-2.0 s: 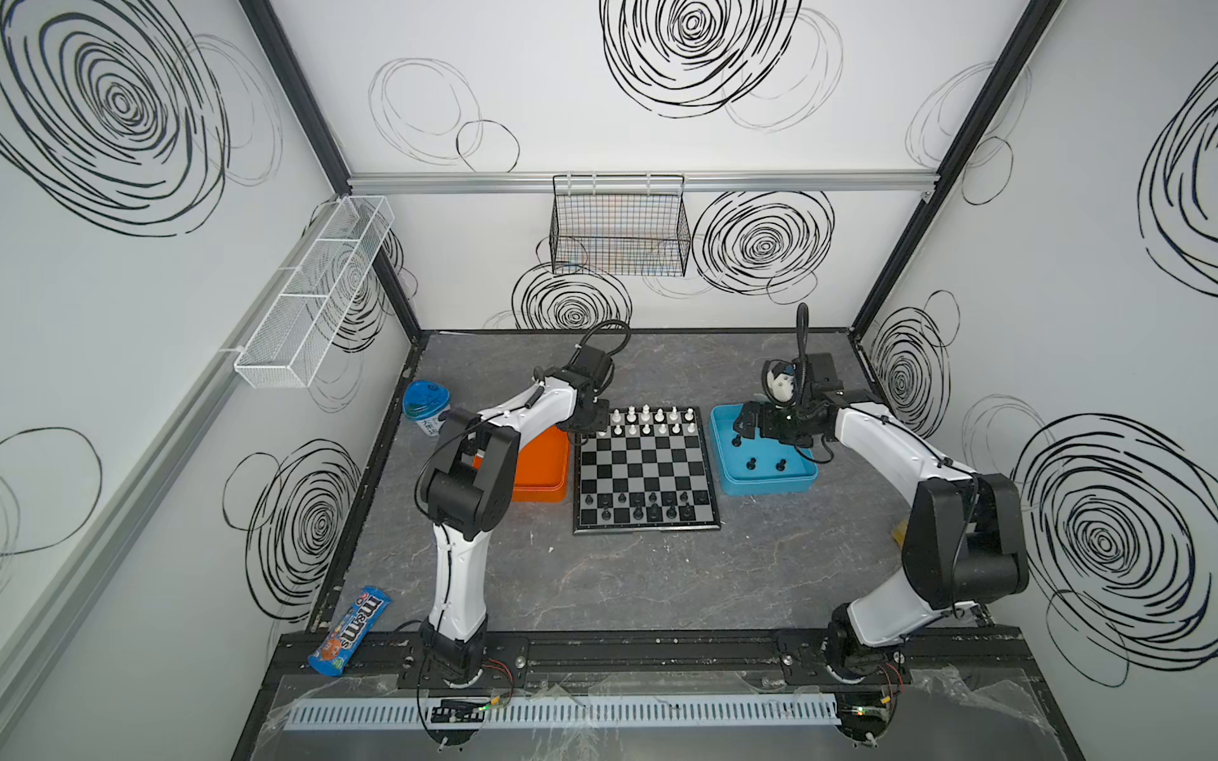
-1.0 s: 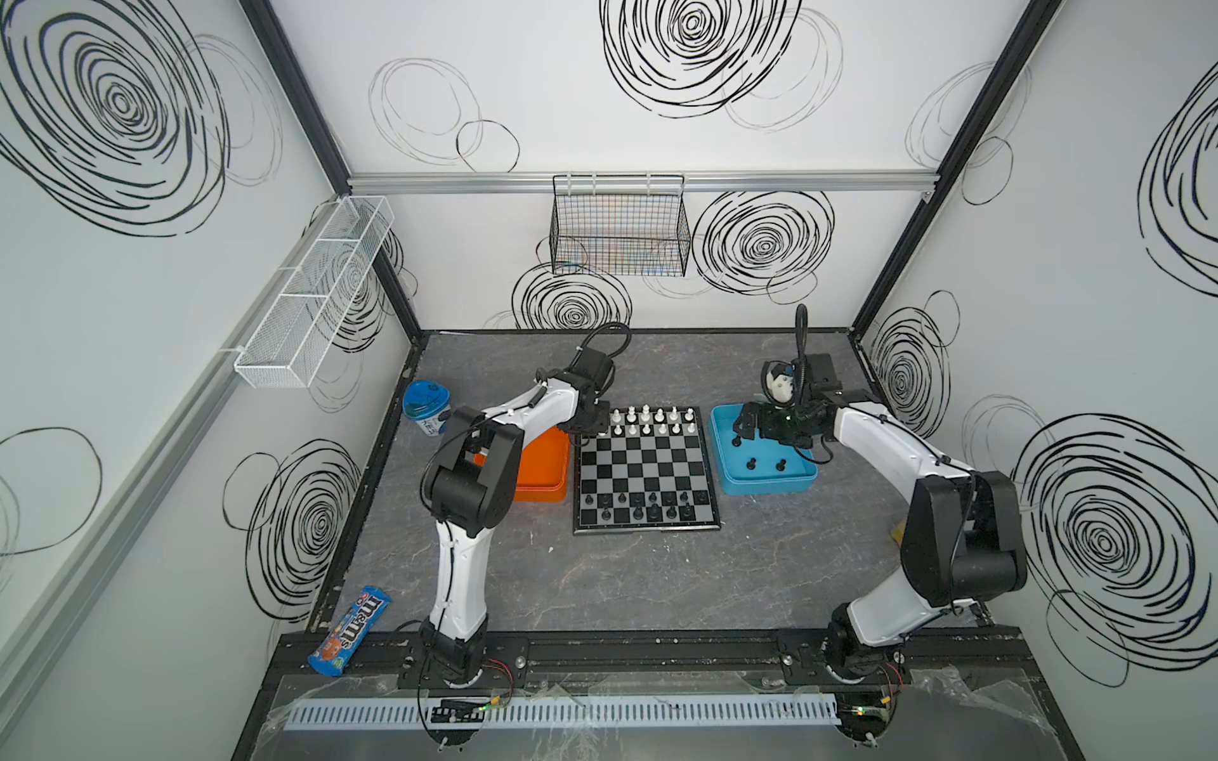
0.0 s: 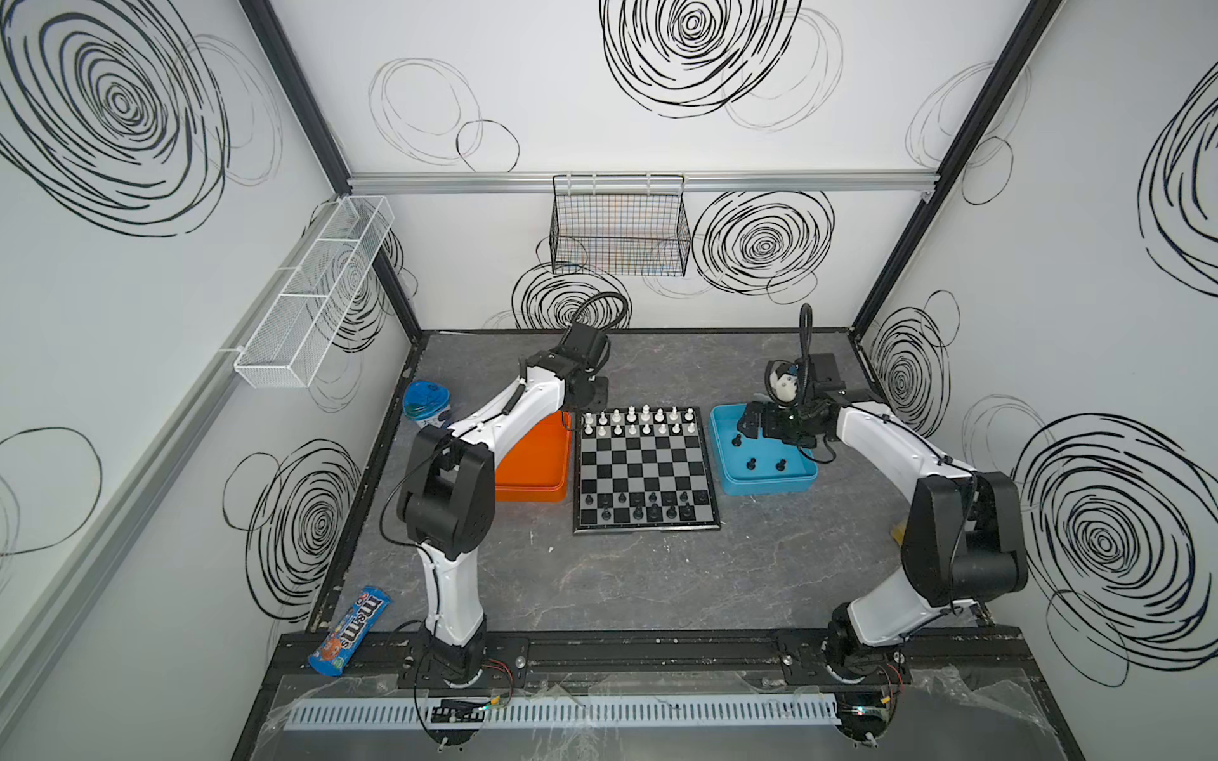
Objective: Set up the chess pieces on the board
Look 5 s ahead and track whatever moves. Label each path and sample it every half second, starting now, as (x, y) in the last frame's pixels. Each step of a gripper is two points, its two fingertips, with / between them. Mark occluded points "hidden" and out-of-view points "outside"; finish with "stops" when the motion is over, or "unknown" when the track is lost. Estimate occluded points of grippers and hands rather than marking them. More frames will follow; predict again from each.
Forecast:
left gripper: (605, 386)/(603, 403) (565, 384)/(565, 403) (552, 384)/(554, 403) stops
right gripper: (740, 430)/(746, 413) (752, 426)/(757, 407) (735, 441)/(737, 424) (735, 443)/(737, 428) (735, 445)/(737, 430) (735, 445)/(737, 432) (735, 445)/(737, 438) (735, 438)/(737, 430) (691, 445)/(690, 437) (652, 474)/(648, 466) (626, 498)/(622, 490)

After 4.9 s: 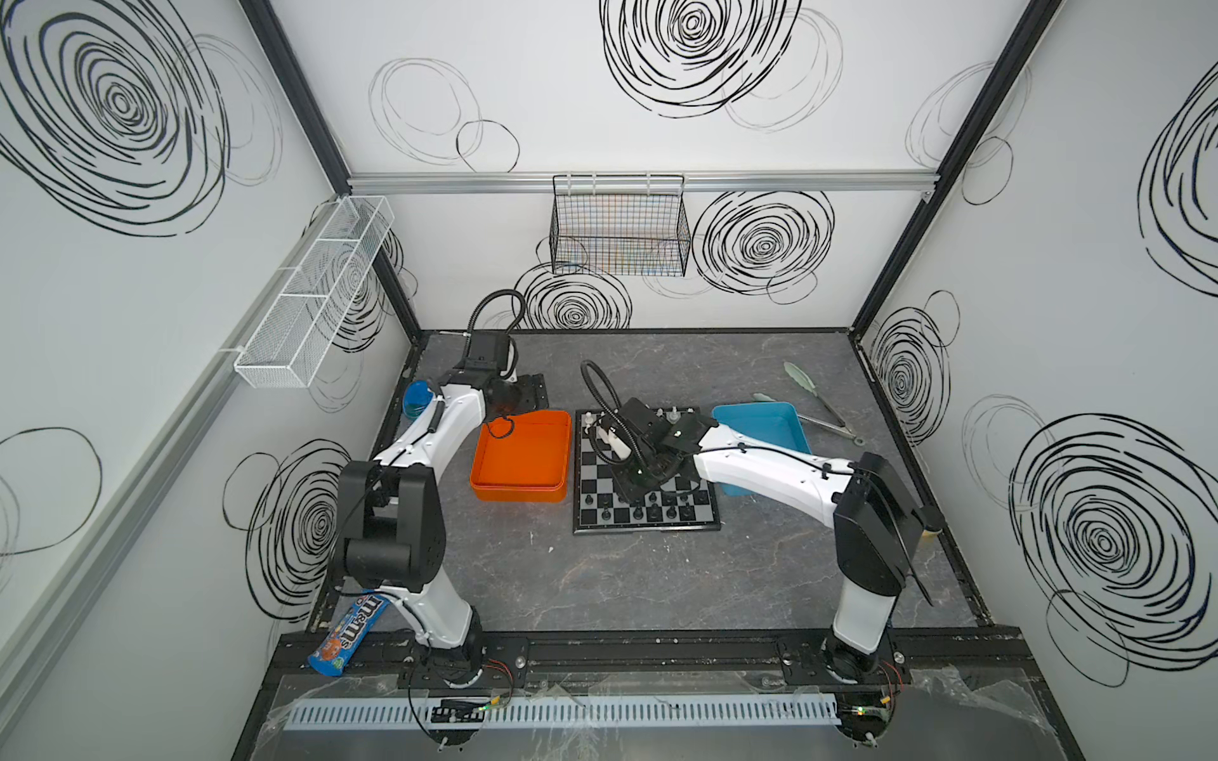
left gripper: (544, 382)/(548, 403) (544, 382)/(548, 403) (544, 382)/(548, 403) (544, 382)/(548, 403) (544, 382)/(548, 403) (544, 382)/(548, 403) (544, 382)/(548, 403) (566, 387)/(566, 408) (614, 383)/(613, 404) (637, 381)/(635, 402) (629, 382)/(627, 403)
right gripper: (626, 497)/(622, 489) (622, 504)/(620, 497) (622, 504)/(620, 497) (622, 504)/(620, 497) (622, 504)/(620, 497) (624, 506)/(617, 495) (624, 495)/(615, 484) (686, 423)/(685, 405) (729, 438)/(729, 419) (749, 455)/(749, 436) (748, 458)/(748, 442)

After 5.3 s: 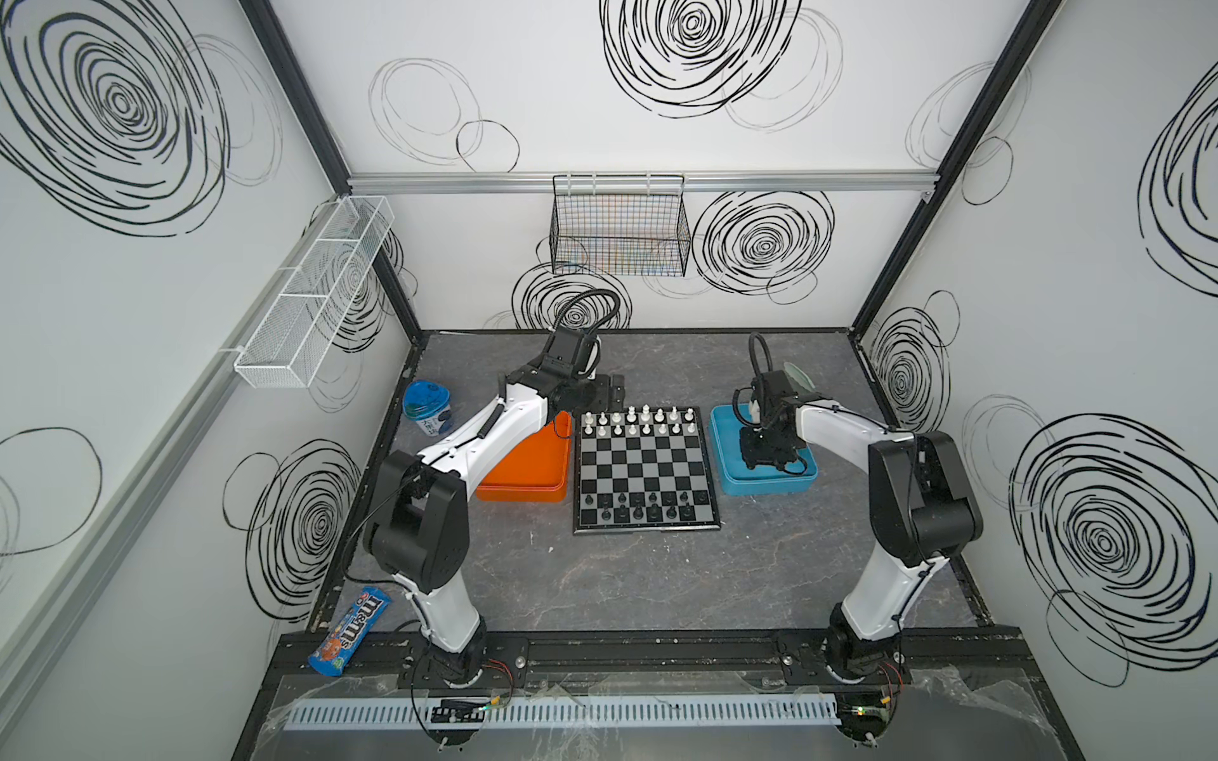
right gripper: (748, 460)/(748, 445) (748, 460)/(748, 447) (749, 455)/(749, 442) (750, 460)/(750, 448) (750, 466)/(750, 455) (750, 463)/(750, 455) (752, 450)/(750, 443) (746, 450)/(744, 443) (720, 466)/(716, 458) (713, 482)/(710, 474) (705, 498)/(703, 490)

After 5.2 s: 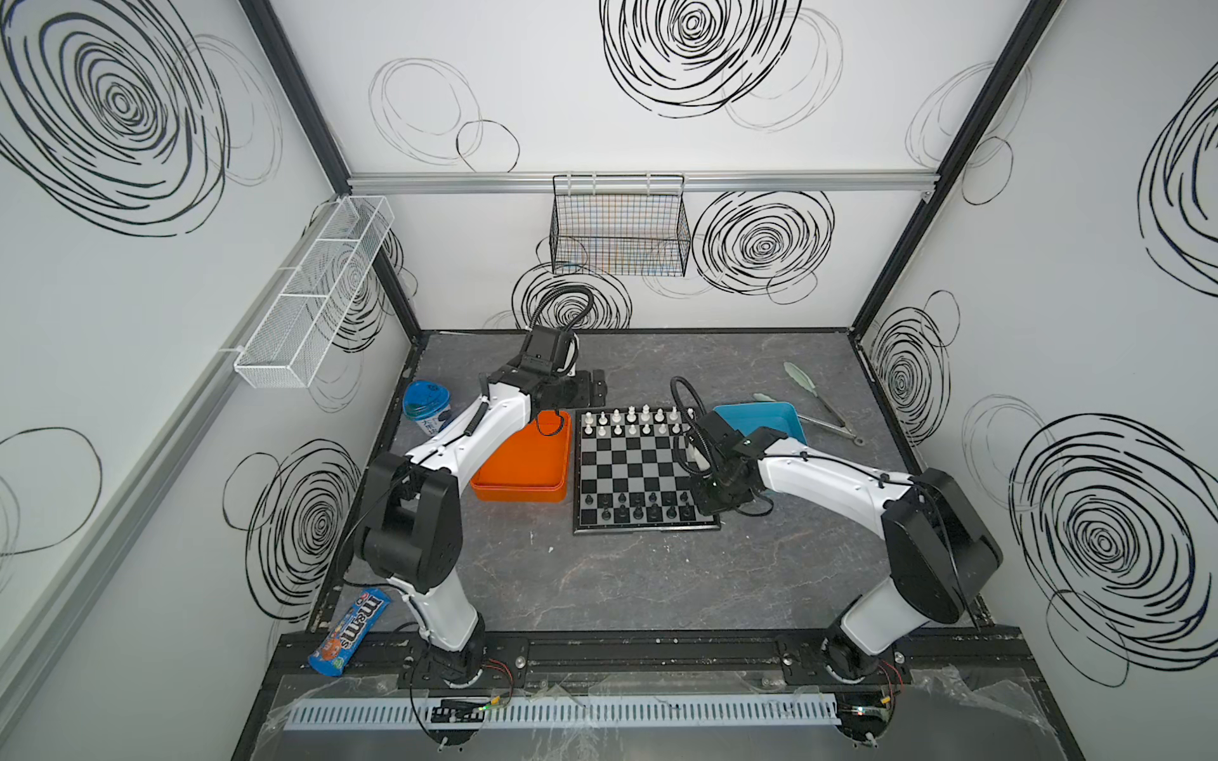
left gripper: (605, 377)/(605, 400) (605, 377)/(605, 400) (605, 377)/(605, 400) (613, 385)/(612, 408) (664, 399)/(656, 422) (679, 421)/(666, 444) (679, 436)/(666, 457) (679, 436)/(666, 457) (679, 432)/(666, 454) (662, 414)/(652, 436) (592, 390)/(590, 412)
right gripper: (702, 504)/(700, 497) (703, 505)/(699, 495) (702, 503)/(695, 490) (730, 454)/(729, 436) (756, 445)/(756, 426) (759, 454)/(759, 435) (775, 465)/(773, 450) (778, 468)/(777, 459) (778, 465)/(778, 458) (768, 454)/(768, 447) (719, 452)/(717, 445)

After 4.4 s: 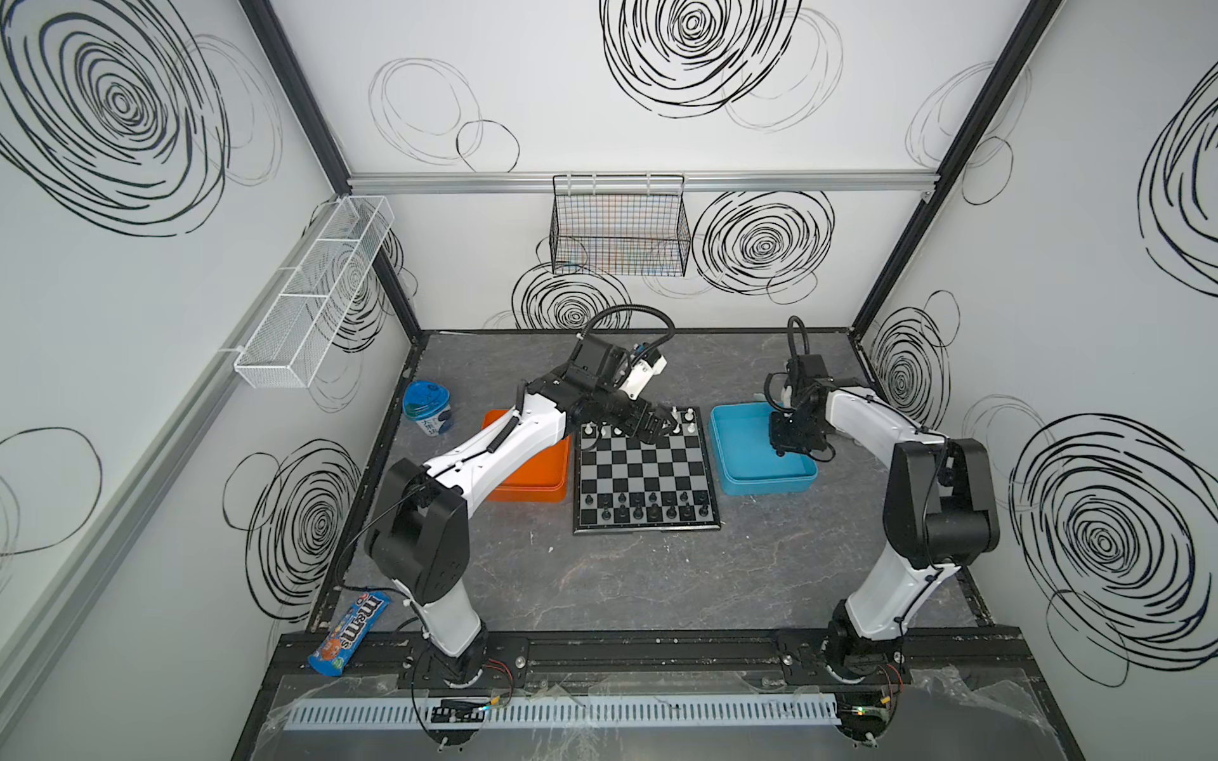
left gripper: (676, 419)/(664, 441) (606, 395)/(602, 417) (537, 371)/(540, 392) (526, 395)/(532, 416) (515, 417)/(523, 439) stops
right gripper: (778, 455)/(778, 447) (729, 453)/(727, 445) (679, 451)/(676, 443) (635, 479)/(631, 472) (597, 507)/(593, 499) stops

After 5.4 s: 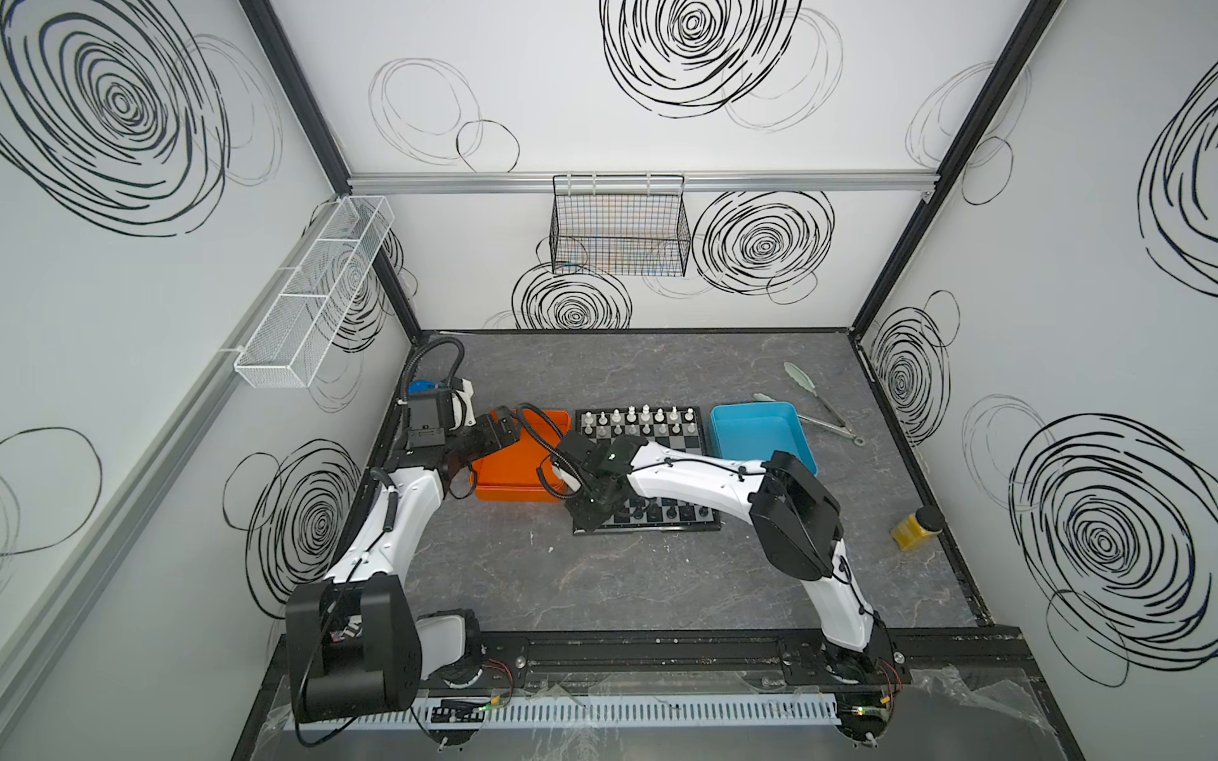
left gripper: (512, 415)/(520, 438) (512, 415)/(520, 438) (512, 415)/(520, 438) (512, 415)/(520, 438) (512, 415)/(520, 438) (512, 415)/(520, 438) (509, 401)/(516, 422) (506, 376)/(510, 399) (508, 369)/(509, 395) (521, 401)/(520, 428) (531, 426)/(529, 455)
right gripper: (590, 508)/(586, 500) (590, 508)/(586, 500) (590, 507)/(586, 499) (590, 506)/(586, 498) (590, 506)/(585, 498) (591, 507)/(579, 496) (620, 463)/(609, 451) (707, 418)/(703, 400) (775, 389)/(776, 367) (791, 400)/(795, 376) (795, 422)/(803, 398)

